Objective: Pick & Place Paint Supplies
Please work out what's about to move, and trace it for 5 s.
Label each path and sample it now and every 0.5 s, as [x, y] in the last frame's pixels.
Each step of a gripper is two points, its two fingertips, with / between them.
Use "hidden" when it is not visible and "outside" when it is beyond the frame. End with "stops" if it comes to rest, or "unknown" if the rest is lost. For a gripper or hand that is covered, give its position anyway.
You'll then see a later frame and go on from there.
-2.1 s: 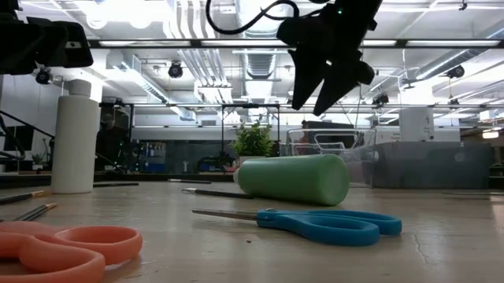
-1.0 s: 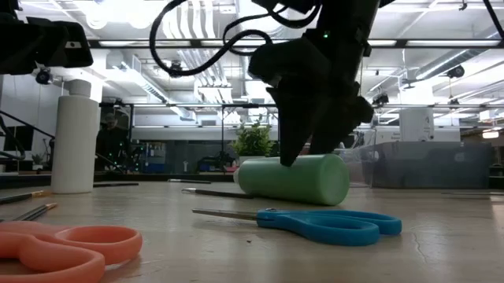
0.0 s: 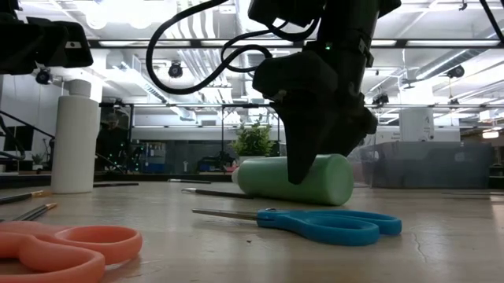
green paint bottle: [294, 178] [293, 178] [300, 160] [331, 89] [367, 65] [381, 84] [386, 108] [387, 134] [388, 149] hidden hidden
robot's right gripper: [296, 181]/[319, 183] [298, 181]/[314, 182] [305, 157]/[317, 160] [352, 83]/[355, 83] [387, 69]/[388, 64] [399, 85]/[398, 79] [403, 113]/[399, 108] [405, 143]/[400, 137] [397, 154]/[391, 146] [396, 158]/[389, 148] [391, 152]/[385, 140]

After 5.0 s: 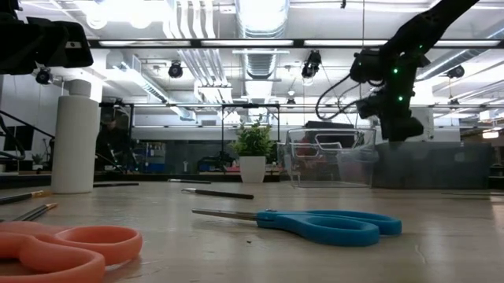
robot's right gripper: [391, 152]/[385, 140] [367, 110]/[371, 101] [342, 63]/[347, 72] [324, 50]/[328, 64] [277, 27]/[283, 41] [224, 31]/[235, 47] [201, 67]/[215, 81] [141, 98]/[166, 108] [100, 114]/[130, 118] [87, 103]/[117, 109] [74, 89]/[102, 97]

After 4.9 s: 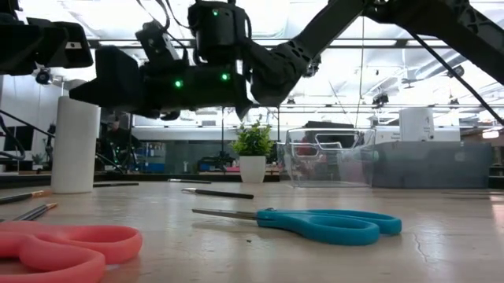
robot's left gripper: [67, 36]/[44, 35] [67, 36]/[44, 35] [67, 36]/[44, 35] [67, 36]/[44, 35] [67, 39]/[44, 38] [67, 40]/[44, 39] [67, 40]/[44, 39] [67, 40]/[44, 39] [69, 39]/[47, 40] [101, 36]/[87, 27] [109, 13]/outside
robot's right gripper: [75, 90]/[103, 99] [92, 115]/[117, 121] [201, 98]/[212, 107] [299, 93]/[299, 103] [333, 85]/[328, 96] [332, 91]/[327, 101] [323, 82]/[319, 94] [309, 60]/[307, 75] [286, 9]/[286, 32] outside outside

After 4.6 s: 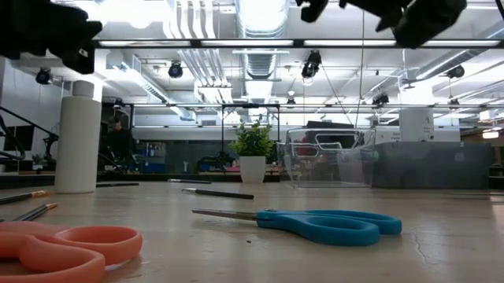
robot's left gripper: [103, 26]/[90, 16] [110, 13]/outside [111, 16]/[100, 3] [111, 18]/[100, 4] outside [120, 24]/[114, 9] [116, 50]/[120, 39] [78, 65]/[94, 55] [64, 82]/[95, 69] [68, 123]/[98, 114] [73, 150]/[103, 143]

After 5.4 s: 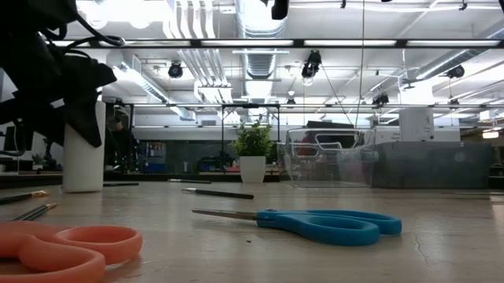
white paint bottle: [85, 140] [117, 119] [170, 89] [214, 86] [247, 103] [261, 127] [262, 138] [267, 140] [274, 140] [280, 139] [283, 139]
robot's left gripper: [82, 149]/[100, 144] [113, 134]/[129, 125] [175, 87]/[187, 72] [231, 95]/[243, 83] [256, 111]/[270, 102] [257, 138]/[272, 129] [257, 154]/[273, 144] [261, 153]/[277, 142] [260, 152]/[283, 137] [262, 147]/[286, 131] [245, 135]/[267, 121]

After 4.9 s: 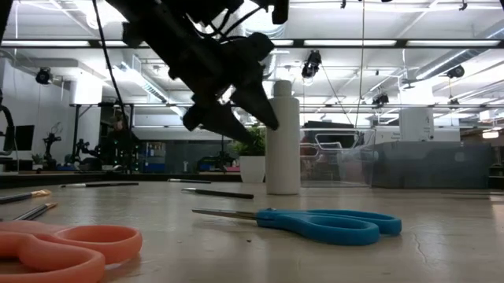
robot's left gripper: [250, 139]/[273, 124] [237, 119]/[255, 108] [199, 115]/[211, 101] [176, 69]/[175, 47] [163, 74]/[160, 51] [164, 72]/[162, 49] [164, 73]/[161, 50] [156, 98]/[154, 82] [137, 136]/[132, 132] [136, 137]/[131, 134] [135, 139]/[130, 136]
robot's right gripper: outside outside outside outside outside outside outside outside outside outside/[263, 4] [317, 16]/[323, 25]

